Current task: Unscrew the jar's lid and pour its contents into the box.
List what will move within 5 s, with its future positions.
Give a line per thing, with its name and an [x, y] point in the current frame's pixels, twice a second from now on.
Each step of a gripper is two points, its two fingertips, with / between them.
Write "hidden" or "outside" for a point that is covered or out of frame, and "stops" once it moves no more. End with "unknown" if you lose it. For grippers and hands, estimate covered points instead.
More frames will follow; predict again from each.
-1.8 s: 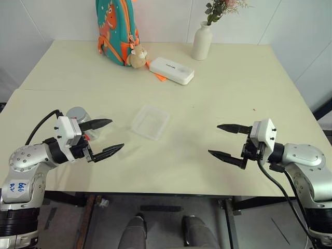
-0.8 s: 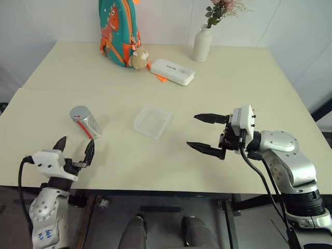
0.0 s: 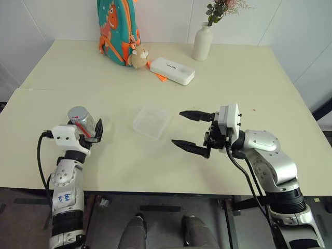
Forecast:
silver jar with red stripe: [85, 126] [88, 125] [114, 118] [127, 122] [139, 127] [152, 134] [159, 139] [156, 135] [152, 130] [151, 128] [151, 128]
gray lid with red arrow: [77, 114] [83, 114] [108, 105] [122, 108] [136, 112] [150, 120] [158, 124] [154, 119] [150, 114] [148, 111] [148, 111]
left gripper: [72, 119]/[100, 118] [79, 114]/[98, 114] [113, 105]/[130, 114] [128, 110]/[141, 121] [143, 114]/[152, 128] [160, 123]/[166, 139] [171, 128]/[176, 145] [169, 122]/[172, 139] [166, 117]/[169, 133] [165, 114]/[167, 131] [165, 115]/[167, 130]
right gripper: [179, 113]/[171, 141] [177, 116]/[169, 143] [177, 104]/[166, 128] [163, 104]/[153, 126] [149, 104]/[140, 123] [145, 109]/[140, 129] [148, 113]/[151, 136] [143, 105]/[142, 131] [138, 97]/[134, 125] [145, 90]/[140, 119] [165, 86]/[161, 113]

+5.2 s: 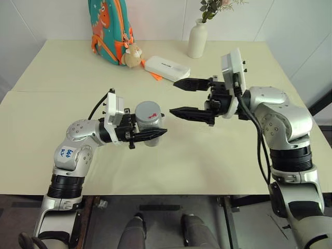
gray lid with red arrow: [148, 112] [147, 109] [149, 109] [147, 108] [148, 109] [149, 109] [149, 108] [149, 108] [149, 108] [149, 108] [151, 88]
right gripper: [173, 84]/[169, 110] [137, 95]/[133, 123] [138, 89]/[133, 118] [178, 77]/[172, 102] [161, 74]/[156, 101] [139, 92]/[134, 120] [149, 87]/[145, 114] [181, 82]/[176, 106] [151, 87]/[149, 113] [143, 92]/[139, 117] [145, 78]/[141, 94]

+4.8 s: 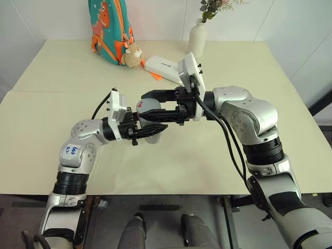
silver jar with red stripe: [151, 125] [150, 123] [140, 113] [129, 104] [117, 98] [114, 94] [125, 81] [122, 76] [110, 77] [92, 102] [93, 108]
gray lid with red arrow: [149, 107] [155, 60] [190, 105] [210, 134] [208, 138] stops
small brown seed: hidden hidden hidden hidden hidden hidden [145, 99] [150, 109] [159, 126] stops
left gripper: [164, 112]/[168, 126] [164, 112]/[168, 126] [153, 102]/[158, 115] [141, 93]/[147, 104] [128, 88]/[134, 99] [121, 86]/[128, 95] [132, 73]/[140, 79] [127, 67]/[136, 75] [110, 64]/[119, 78] [85, 93]/[102, 94] [85, 108]/[106, 114]
right gripper: [141, 96]/[138, 115] [150, 50]/[145, 62] [189, 96]/[181, 106] [212, 117]/[201, 129] [204, 109]/[192, 127] [192, 110]/[181, 131] [190, 109]/[178, 129] [188, 108]/[176, 127] [187, 108]/[174, 127] [190, 108]/[178, 128] [188, 110]/[176, 131]

